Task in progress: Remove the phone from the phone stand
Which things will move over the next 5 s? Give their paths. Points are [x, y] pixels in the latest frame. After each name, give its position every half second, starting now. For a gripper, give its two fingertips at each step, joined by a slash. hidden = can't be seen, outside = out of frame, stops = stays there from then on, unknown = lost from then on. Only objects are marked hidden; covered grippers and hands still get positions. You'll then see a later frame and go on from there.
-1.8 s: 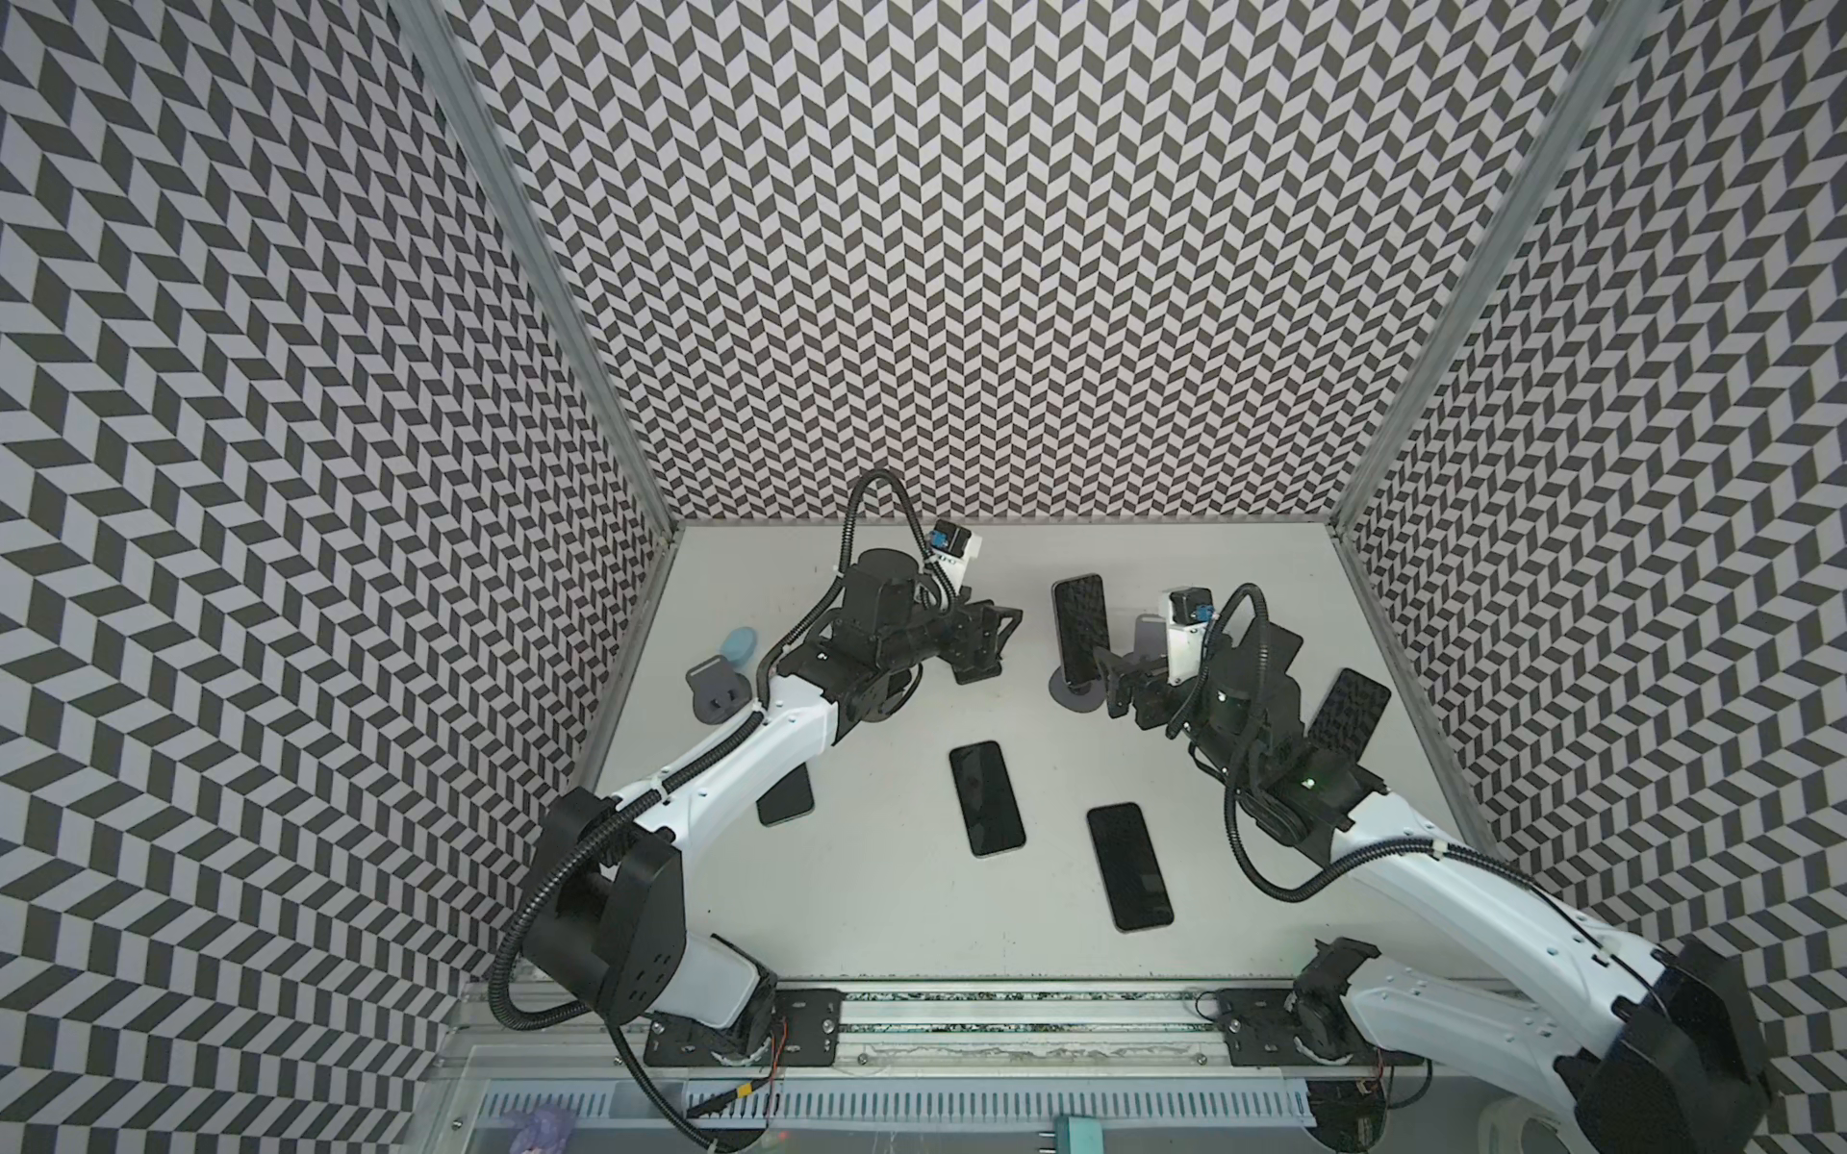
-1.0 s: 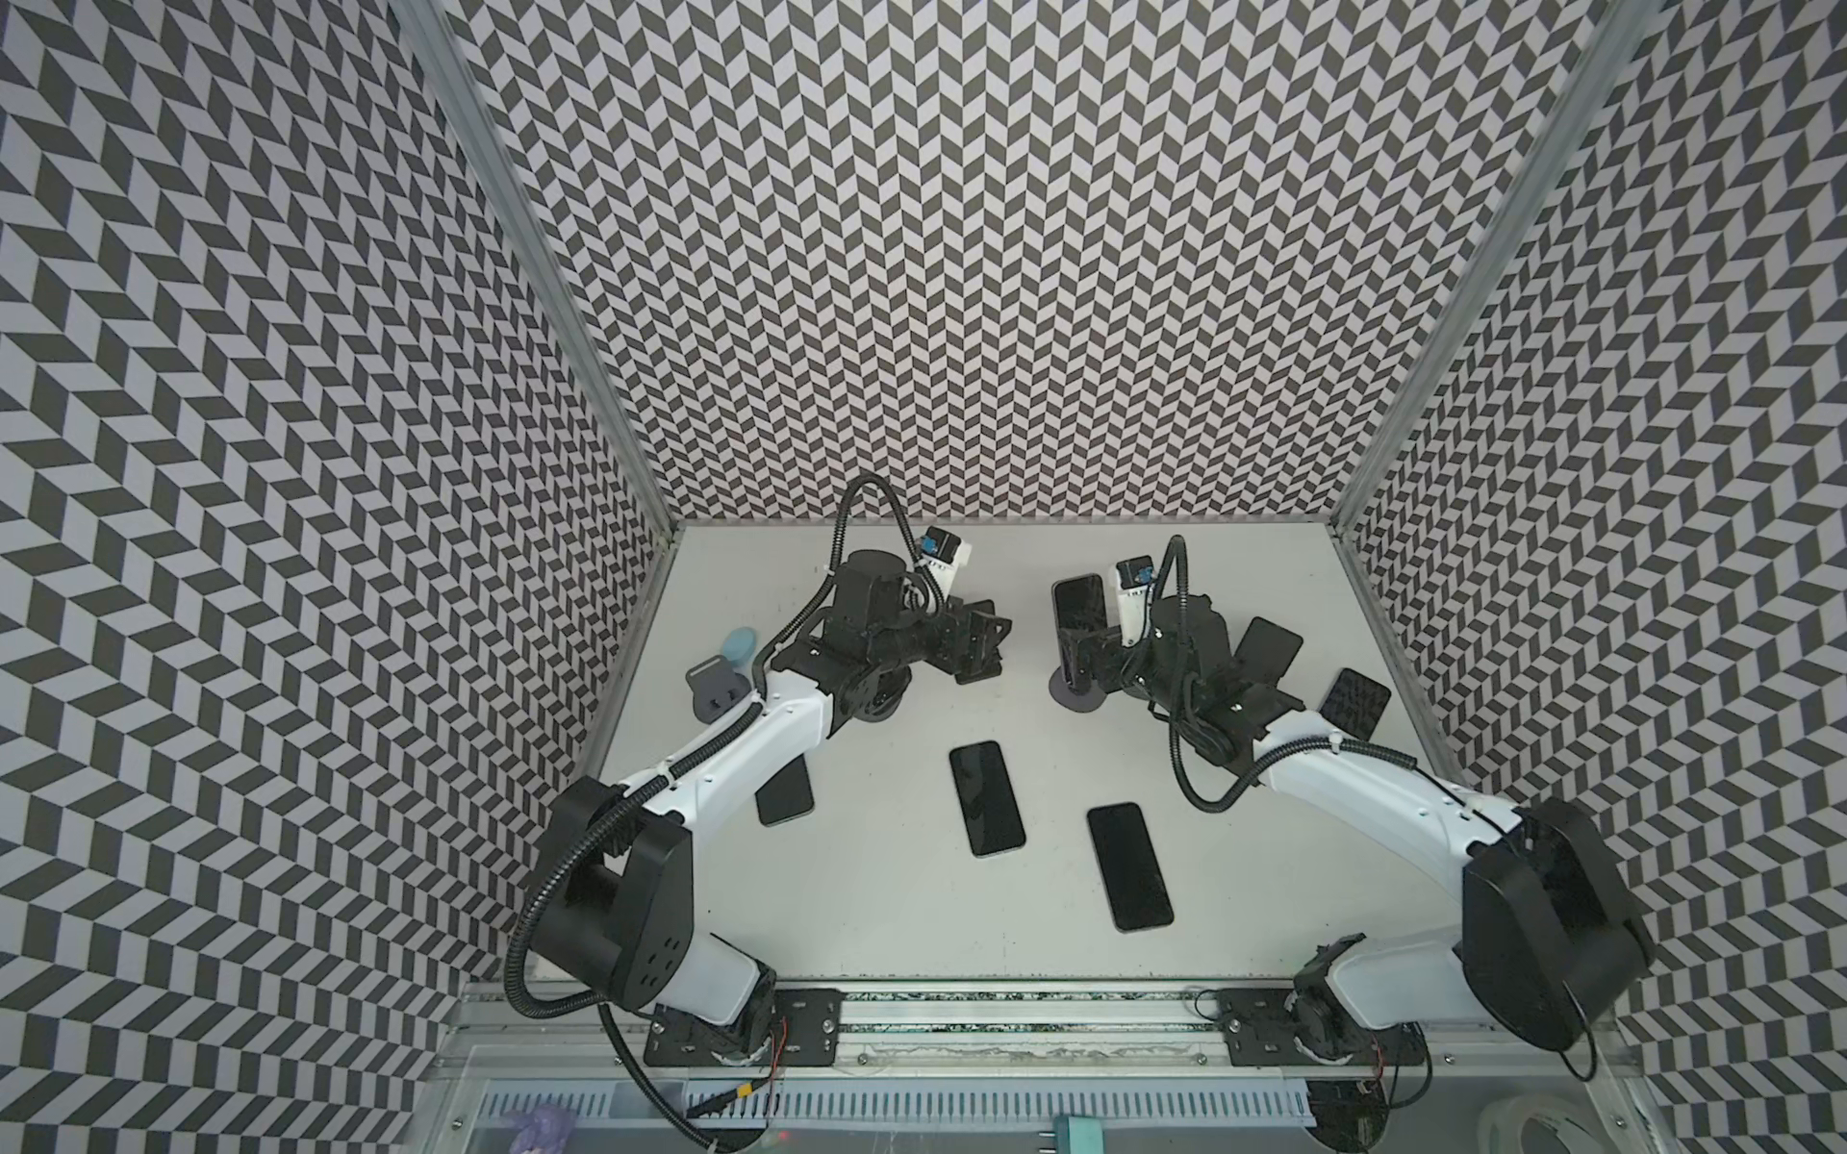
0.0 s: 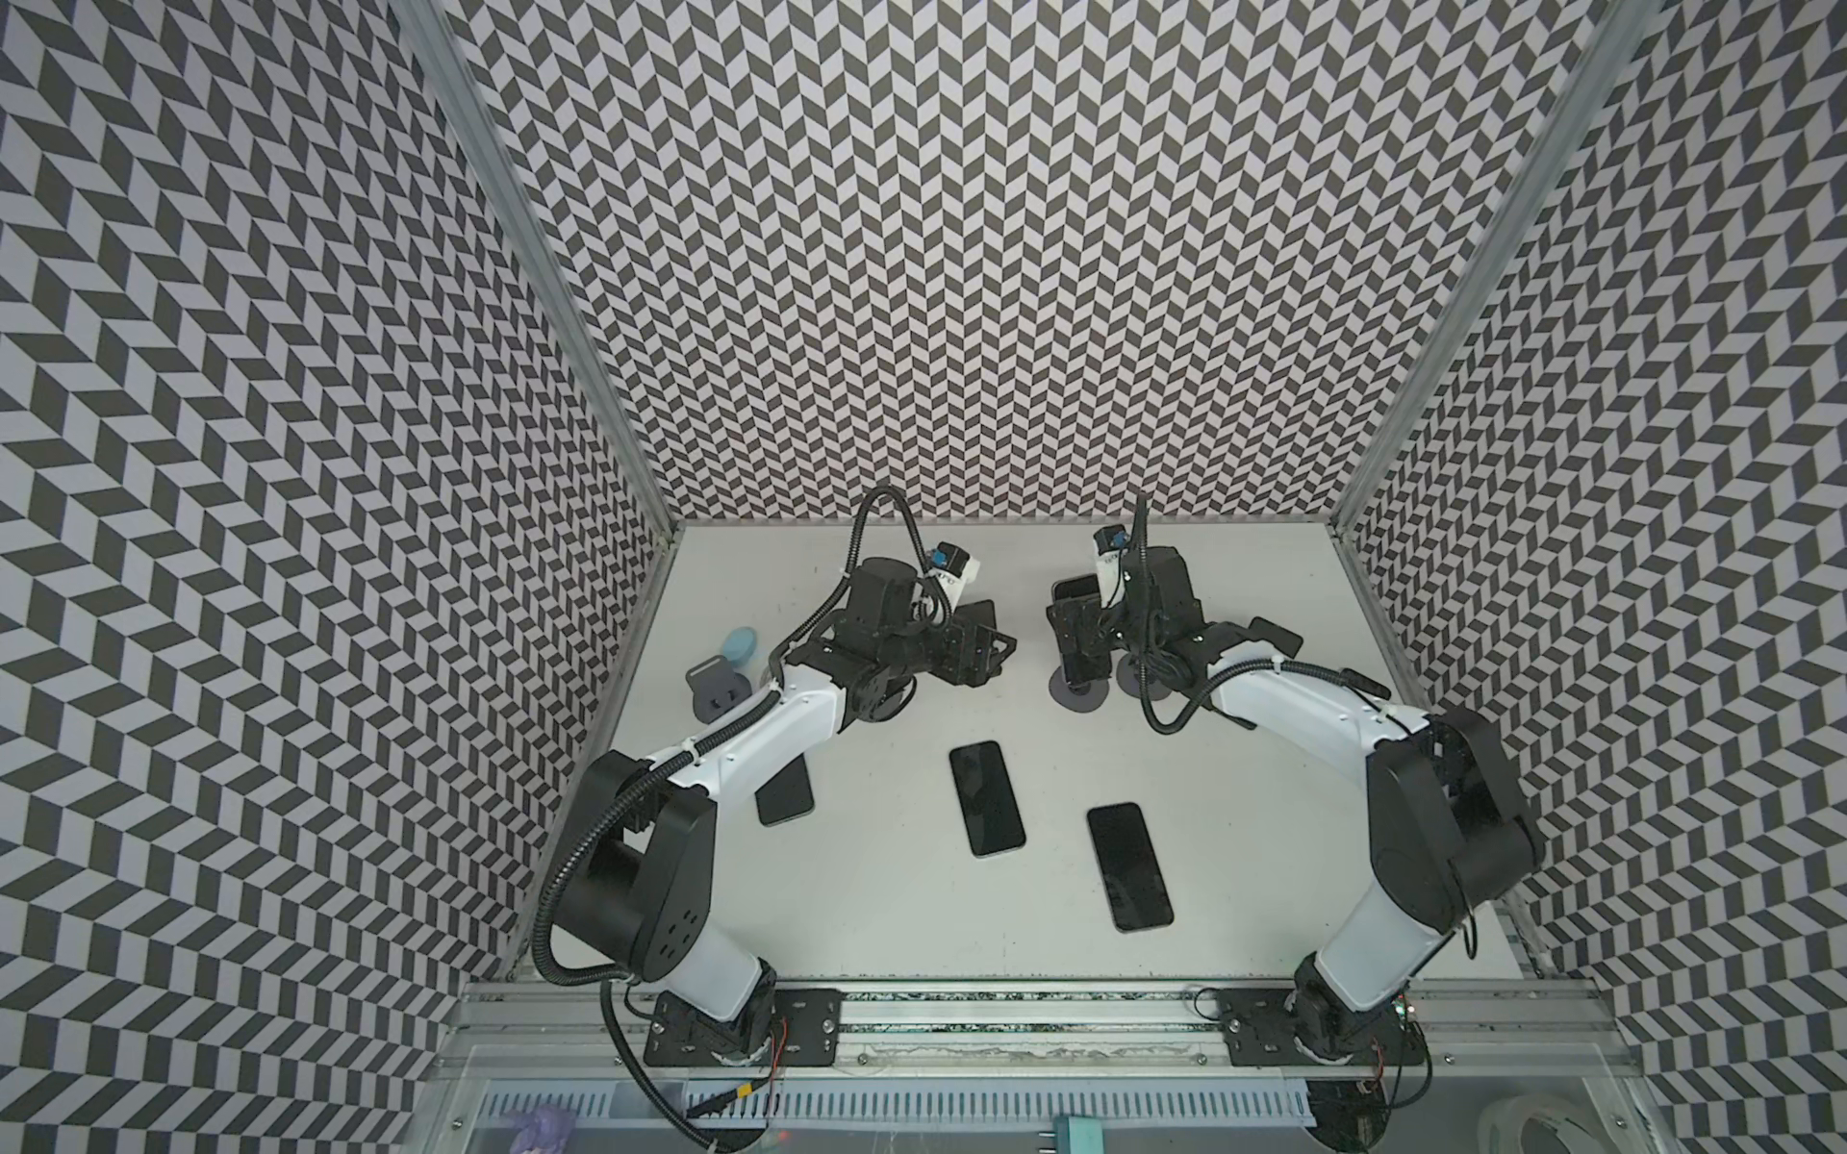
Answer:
black smartphone: [1082, 629] [1082, 629] [1082, 629] [1083, 629] [1085, 629] [1085, 629] [1088, 626] [1095, 602] [1113, 602] [1131, 625] [1146, 654]
robot's right gripper: [1050, 610]/[1113, 595] [1044, 609]/[1105, 594] [1046, 610]/[1102, 596] [1050, 610]/[1100, 596] [1052, 609]/[1100, 596] [1054, 612]/[1100, 598] [1056, 608]/[1102, 594] [1060, 577]/[1107, 564] [1076, 580]/[1125, 568] [1098, 598]/[1149, 587] [1111, 631]/[1161, 620]

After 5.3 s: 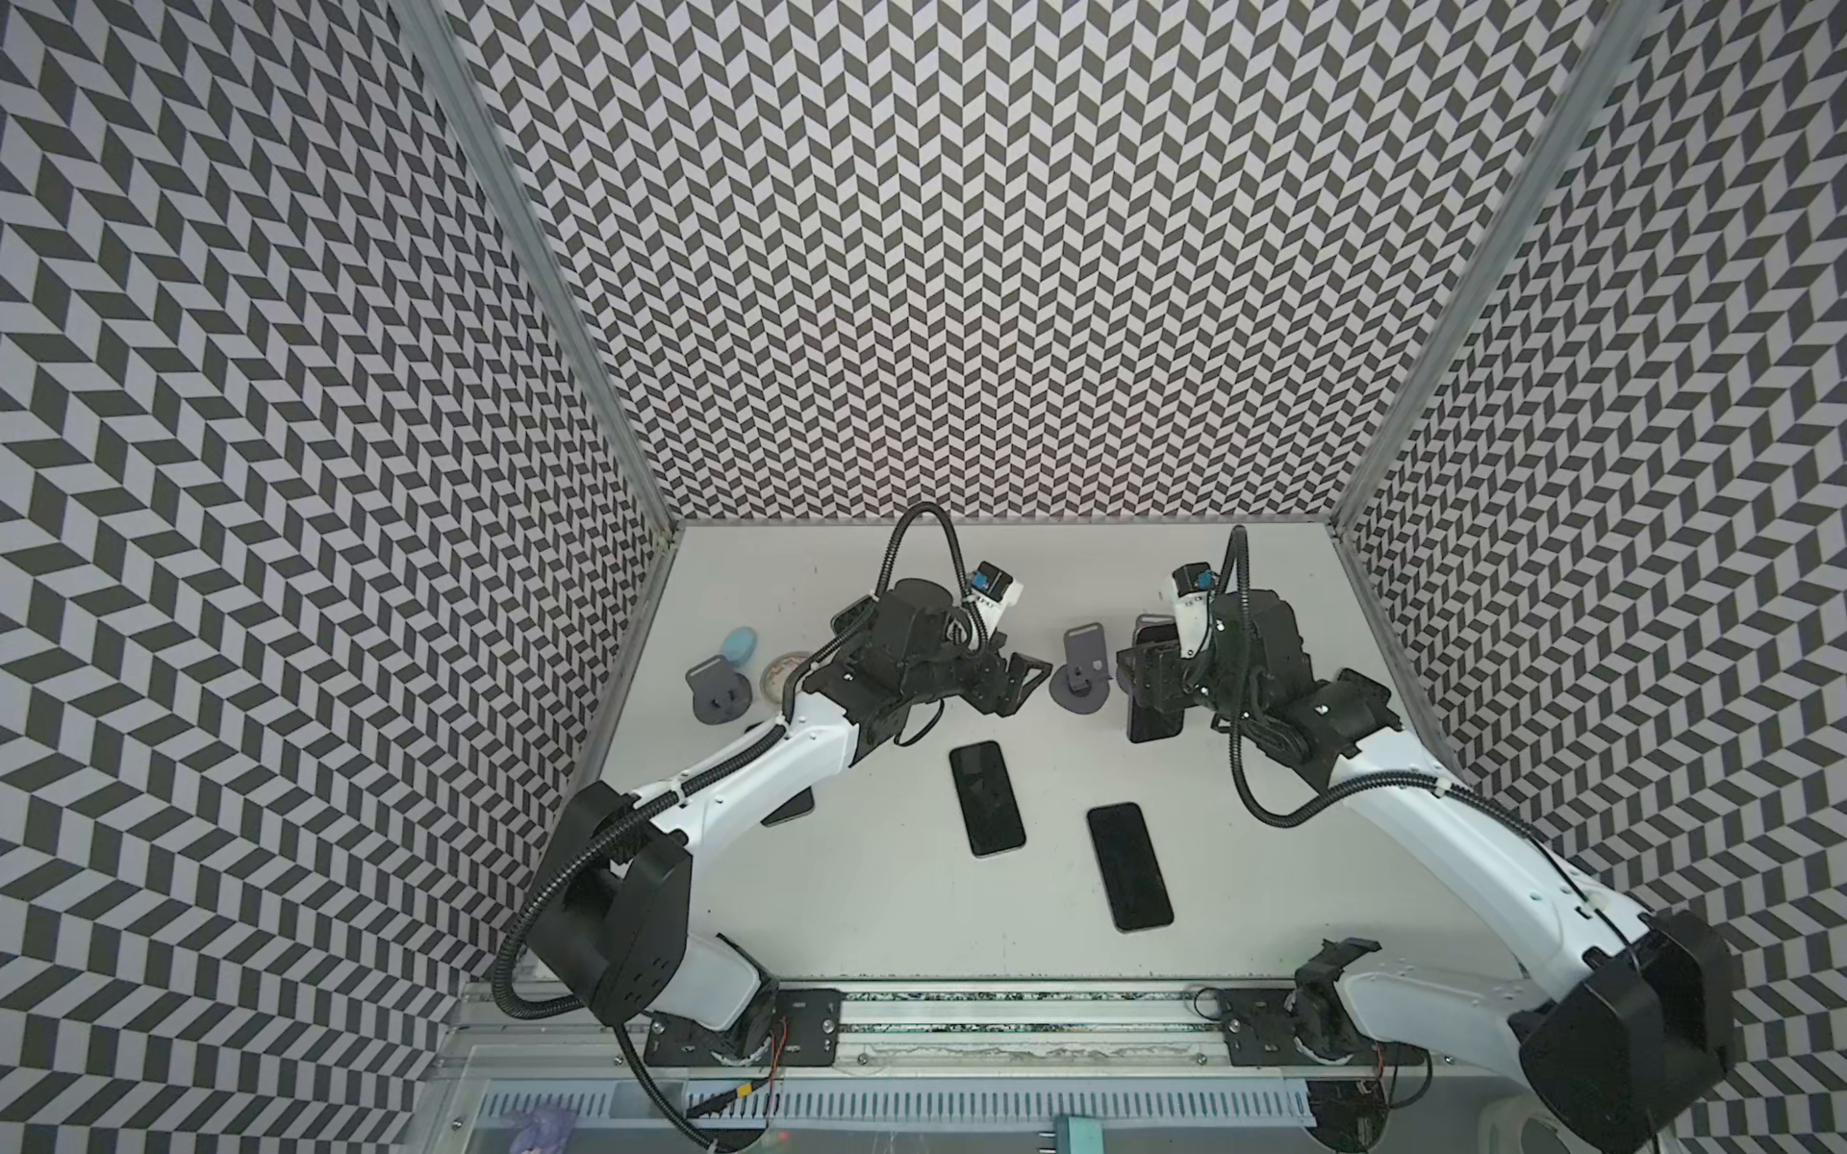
black smartphone: [1157, 678] [1177, 713] [1192, 741] [1190, 745] [1183, 754] [1180, 766] [1182, 772] stops
robot's right gripper: [1122, 656]/[1173, 646] [1142, 688]/[1194, 679] [1159, 713]/[1211, 708] [1154, 715]/[1206, 711] [1145, 729]/[1195, 724] [1141, 739]/[1190, 734] [1147, 745]/[1197, 741] stops

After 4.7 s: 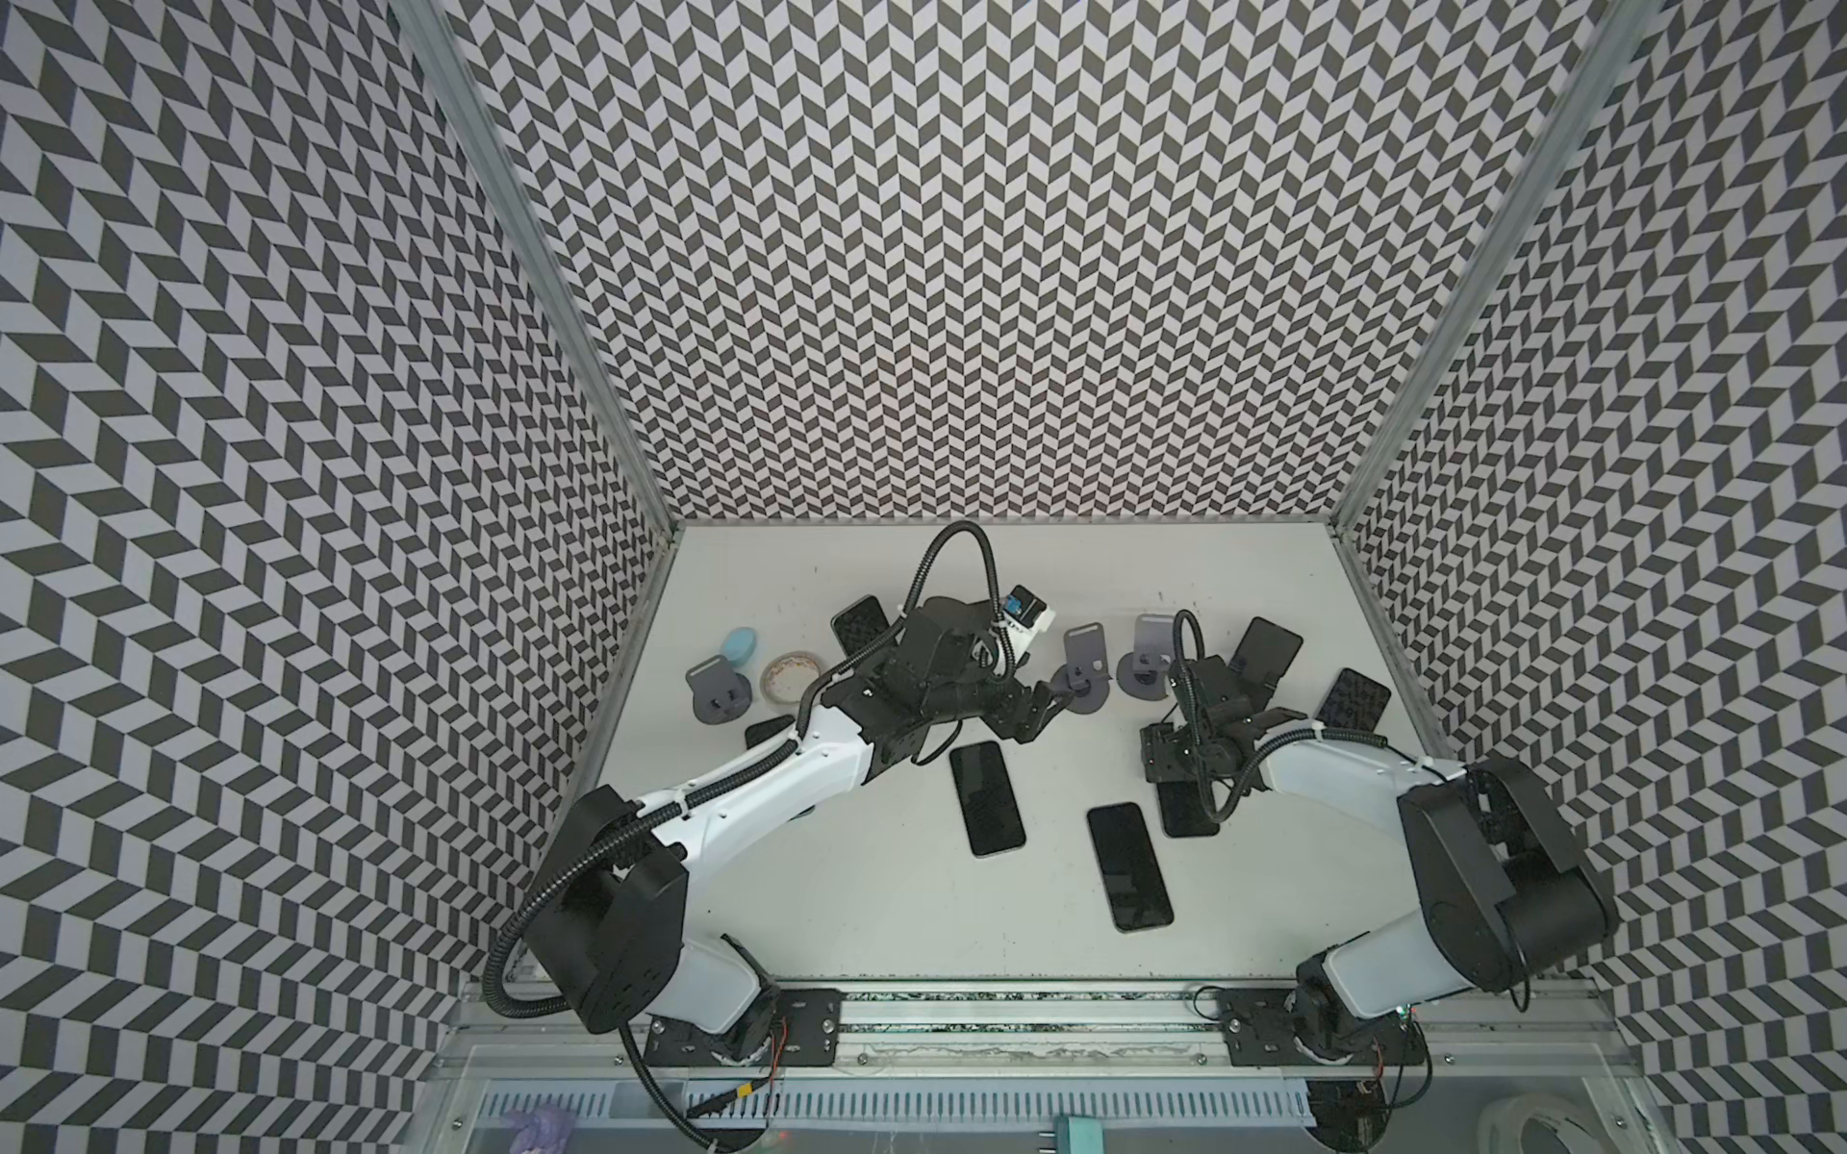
robot's right gripper: [1145, 756]/[1197, 753] [1145, 753]/[1197, 750] [1145, 753]/[1196, 750] [1146, 753]/[1195, 750] [1145, 754]/[1195, 752] [1144, 749]/[1194, 746] [1145, 758]/[1195, 756] [1145, 756]/[1196, 754] [1143, 754]/[1200, 752] [1137, 750]/[1205, 747] [1134, 718]/[1202, 720]

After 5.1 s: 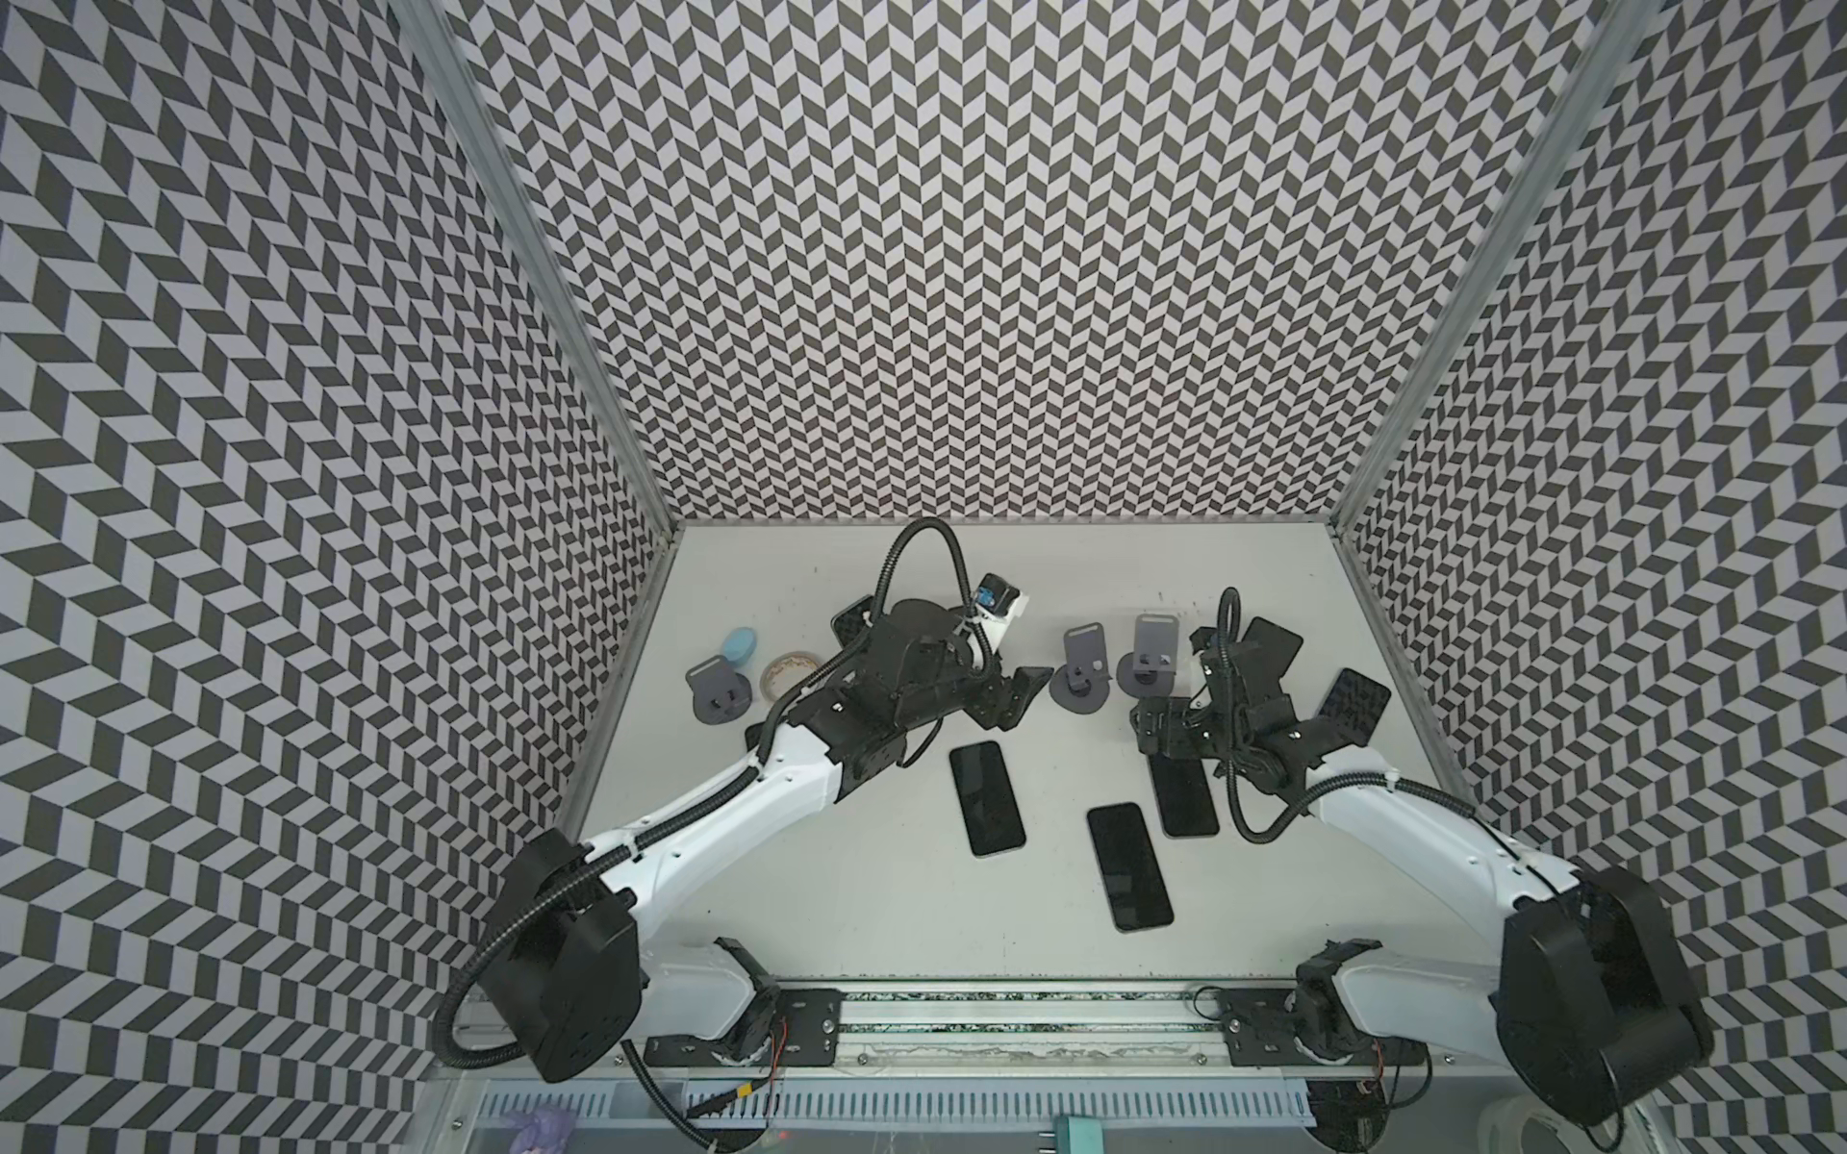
robot's left gripper: [1004, 634]/[1051, 672] [965, 618]/[1020, 652] [904, 618]/[968, 642] [861, 662]/[910, 661] [823, 698]/[845, 688] [834, 709]/[851, 702] [849, 725]/[865, 720] [853, 724]/[869, 719] [853, 716]/[869, 711] [849, 704]/[865, 699] [846, 701]/[862, 695]
robot's right gripper: [1129, 717]/[1198, 719] [1073, 708]/[1140, 698] [1011, 723]/[1073, 708] [965, 699]/[1010, 684] [914, 676]/[955, 656] [890, 666]/[928, 644] stops

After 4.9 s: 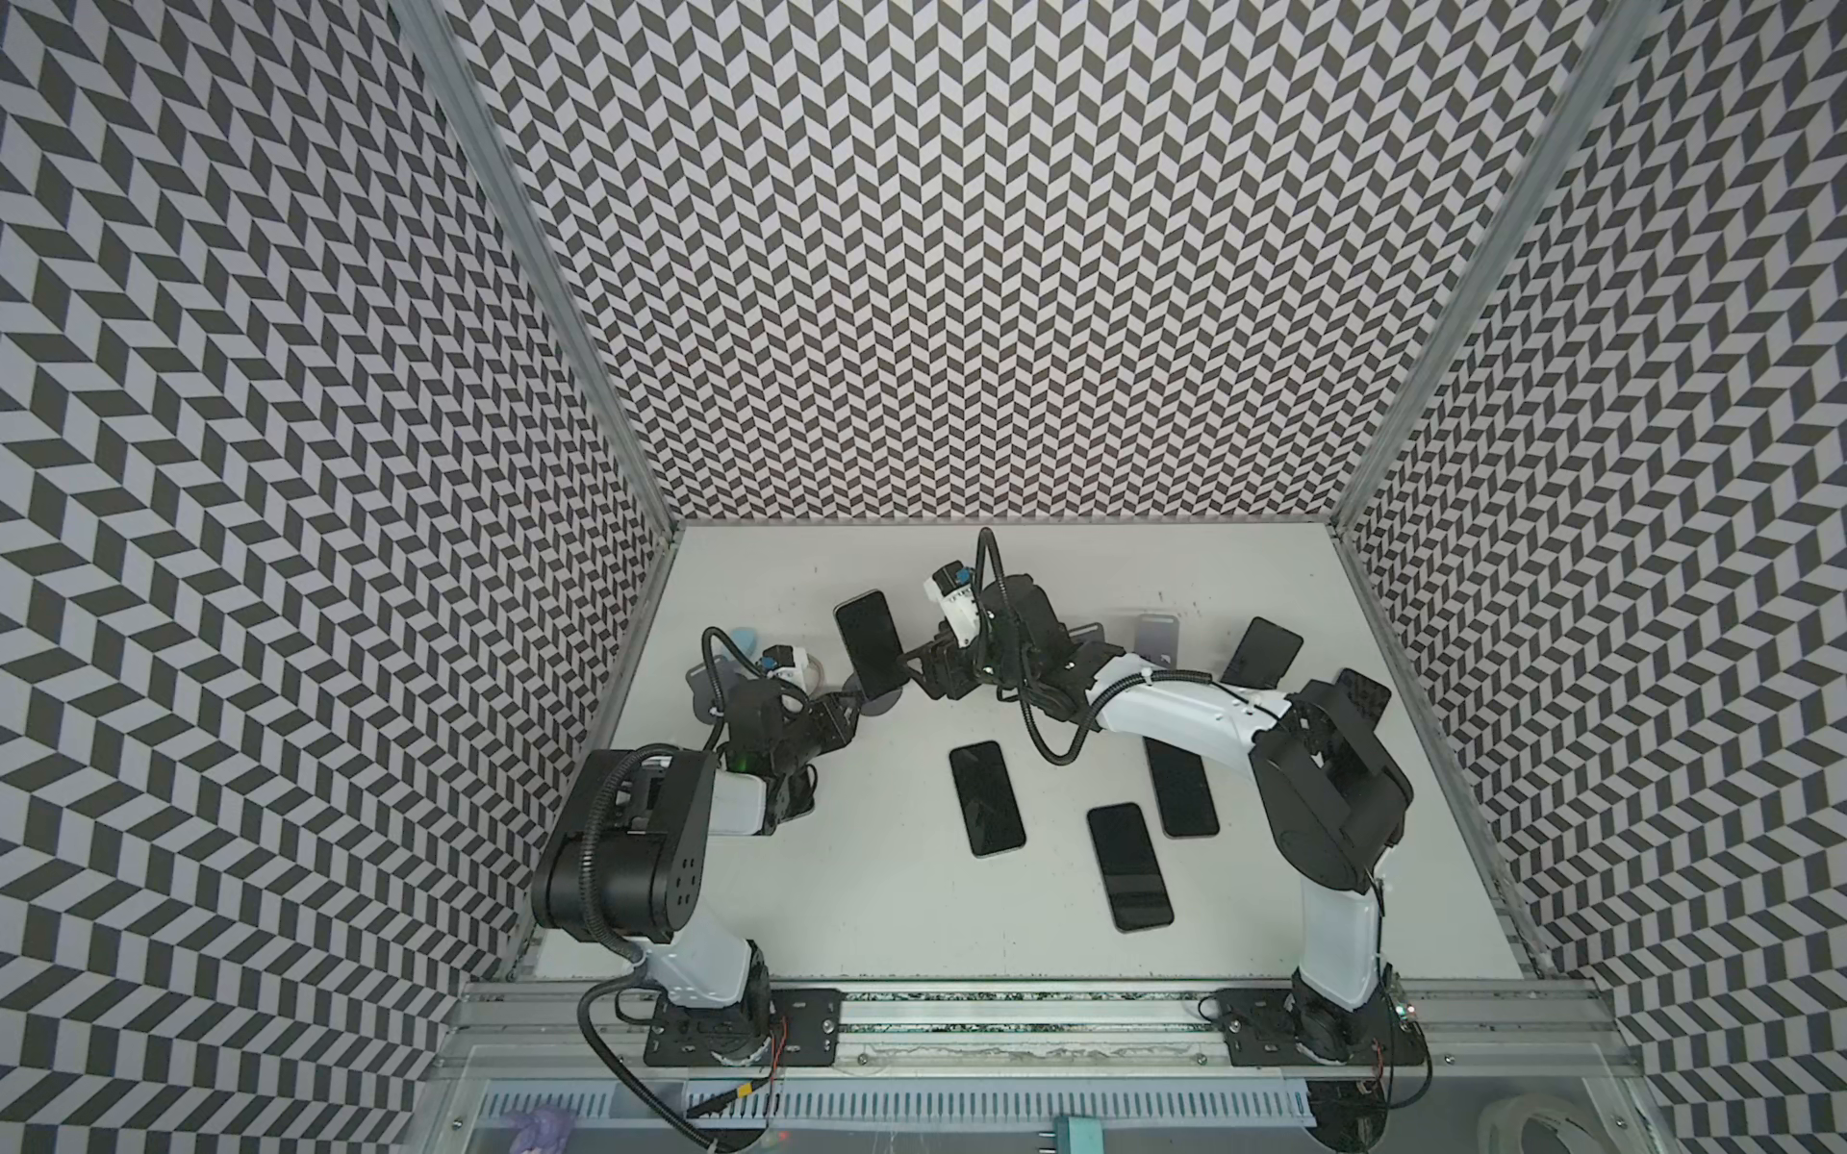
robot's left gripper: [847, 702]/[862, 696] [839, 699]/[855, 693] [838, 698]/[853, 691] [791, 676]/[825, 662] [759, 679]/[803, 660] [757, 687]/[808, 667] [759, 687]/[813, 670] [762, 689]/[816, 673] [761, 687]/[816, 670] [758, 680]/[814, 664] [779, 665]/[837, 654]
robot's right gripper: [898, 661]/[932, 641] [899, 661]/[933, 640] [899, 660]/[935, 639] [884, 645]/[937, 622] [849, 650]/[911, 625] [839, 640]/[901, 616] [829, 633]/[889, 610] [835, 627]/[888, 606] [839, 623]/[885, 605] [845, 627]/[889, 608] [859, 603]/[906, 582]

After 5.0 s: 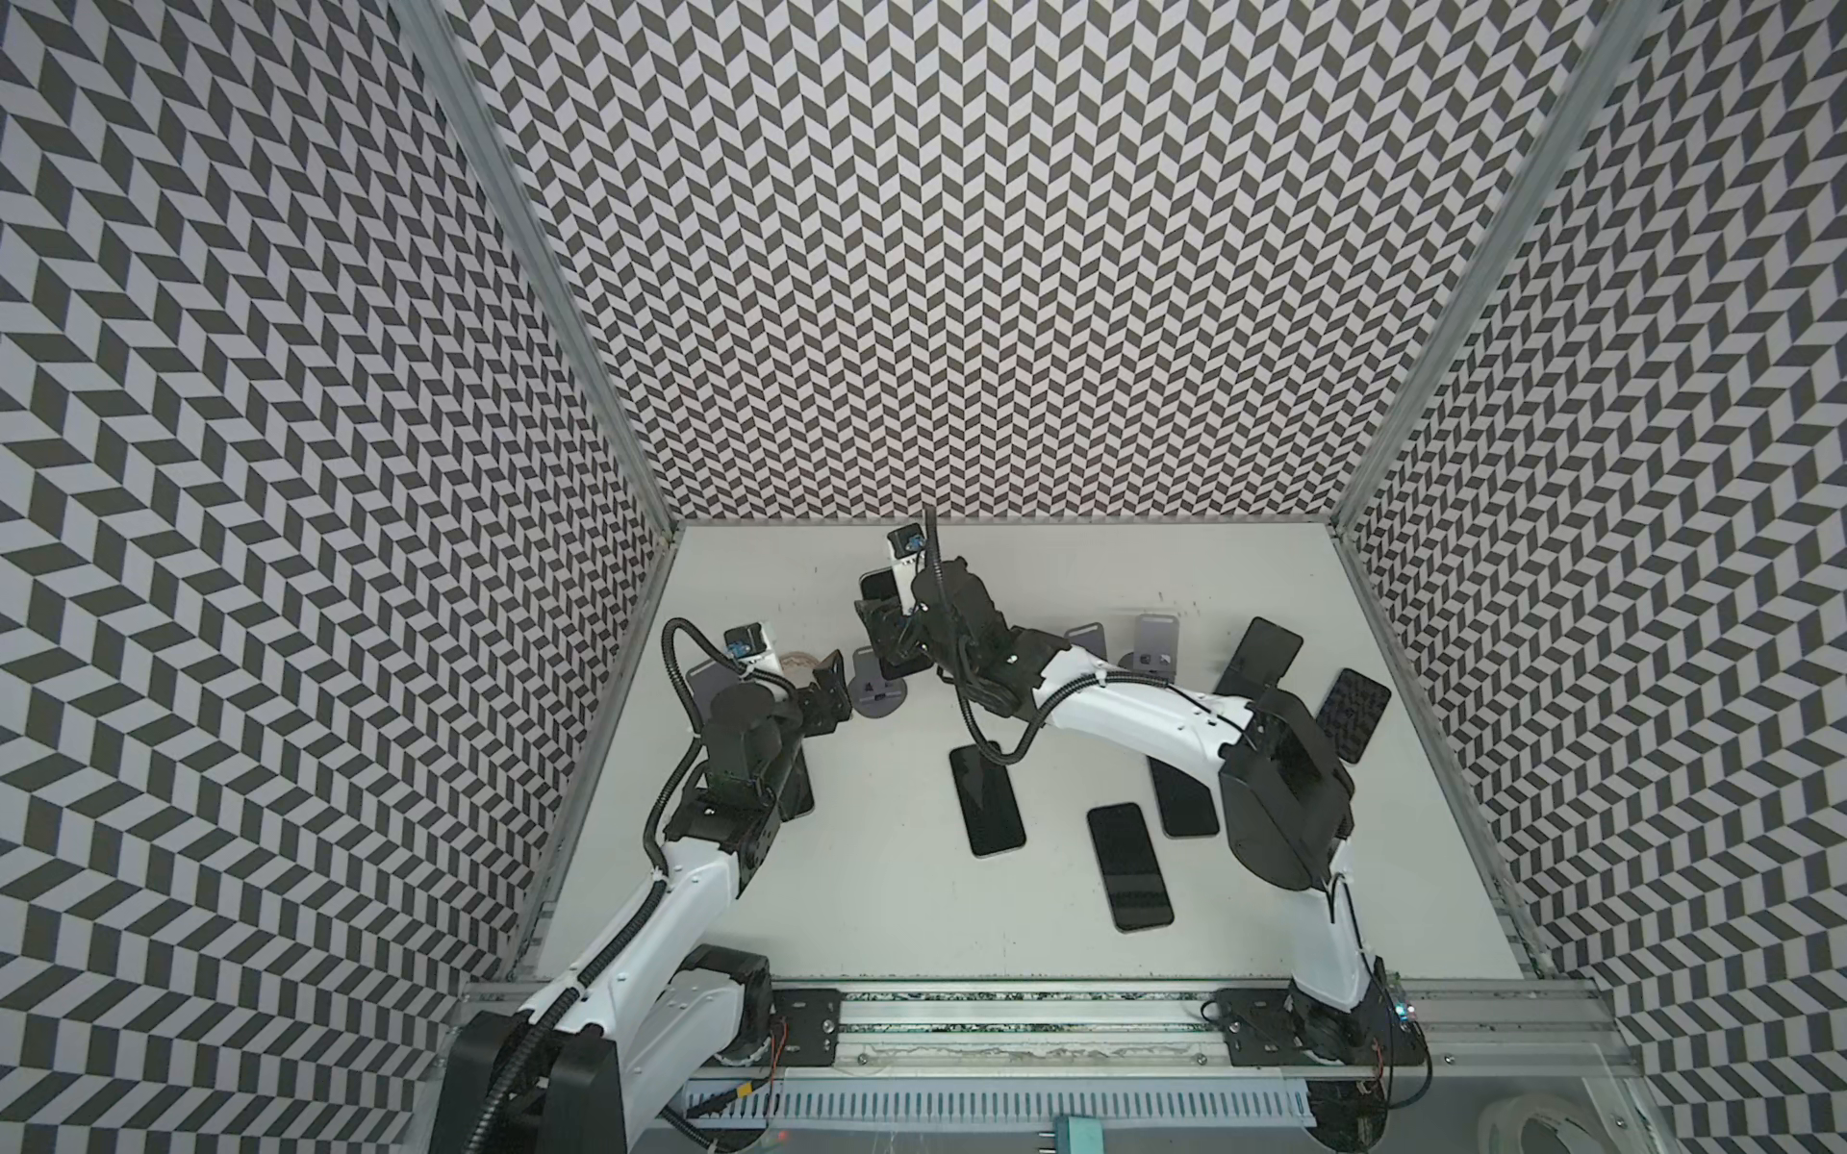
black smartphone: [895, 623] [935, 638] [966, 669] [978, 704] [990, 747] [967, 773] [956, 775] [956, 783] [958, 807] [941, 832] [932, 840]
robot's left gripper: [779, 665]/[837, 654] [812, 644]/[874, 640] [845, 659]/[909, 663] [872, 698]/[932, 711] [883, 734]/[936, 750] [867, 765]/[919, 784] [850, 772]/[903, 784] stops
robot's right gripper: [859, 603]/[906, 582] [899, 616]/[948, 595] [933, 635]/[983, 616] [938, 679]/[989, 660] [944, 726]/[995, 707] [922, 752]/[972, 733] [913, 763]/[962, 743] [907, 760]/[957, 740] [915, 791]/[963, 771] [891, 820]/[938, 800] [887, 819]/[934, 800]

